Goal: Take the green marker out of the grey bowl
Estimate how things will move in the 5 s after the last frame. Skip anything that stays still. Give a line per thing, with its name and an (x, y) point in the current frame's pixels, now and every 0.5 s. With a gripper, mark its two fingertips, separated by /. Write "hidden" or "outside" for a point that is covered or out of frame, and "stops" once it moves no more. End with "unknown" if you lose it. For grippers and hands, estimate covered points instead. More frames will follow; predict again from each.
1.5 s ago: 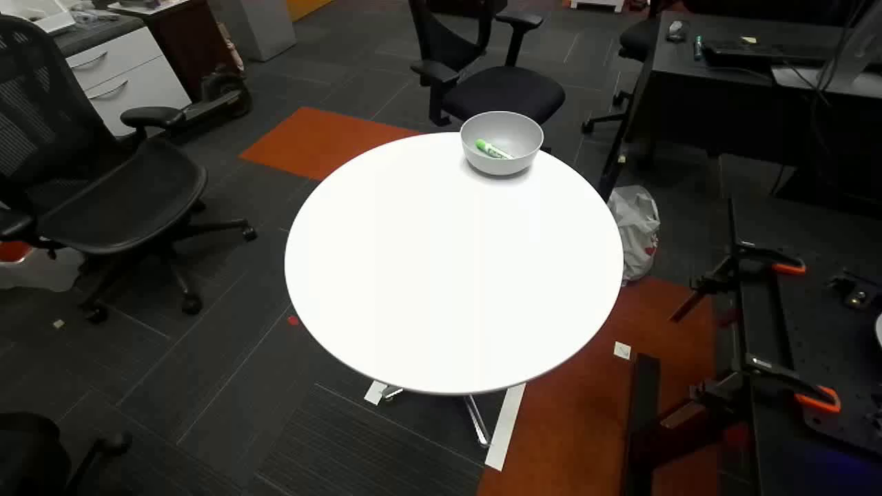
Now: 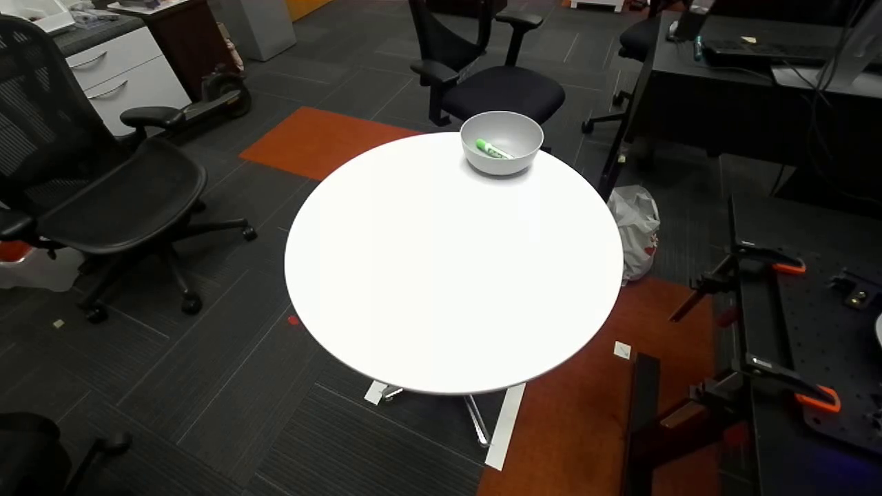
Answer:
gripper: (684, 23)/(681, 36) (624, 42)/(603, 55) (583, 64)/(556, 76) (549, 88)/(521, 103) (531, 94)/(503, 109) (531, 94)/(503, 109) (520, 106)/(493, 121) (515, 120)/(489, 135) (512, 131)/(485, 145) (506, 138)/(480, 150) (496, 145)/(486, 149)

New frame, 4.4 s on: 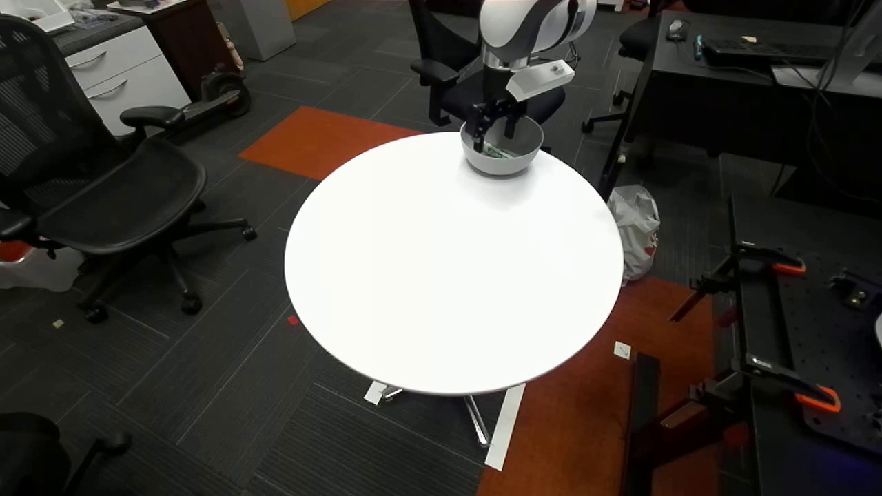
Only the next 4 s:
green marker: (495, 152) (497, 150) (498, 146) (490, 131) (480, 153) (470, 175) (463, 196) (465, 214) (467, 218)
gripper: (508, 136)/(480, 150) (498, 144)/(485, 150) (494, 143)/(488, 146) (484, 119)/(479, 122) (474, 111)/(469, 115) (457, 153)/(451, 158) (450, 182)/(443, 186) (457, 193)/(447, 200) (459, 191)/(443, 202)

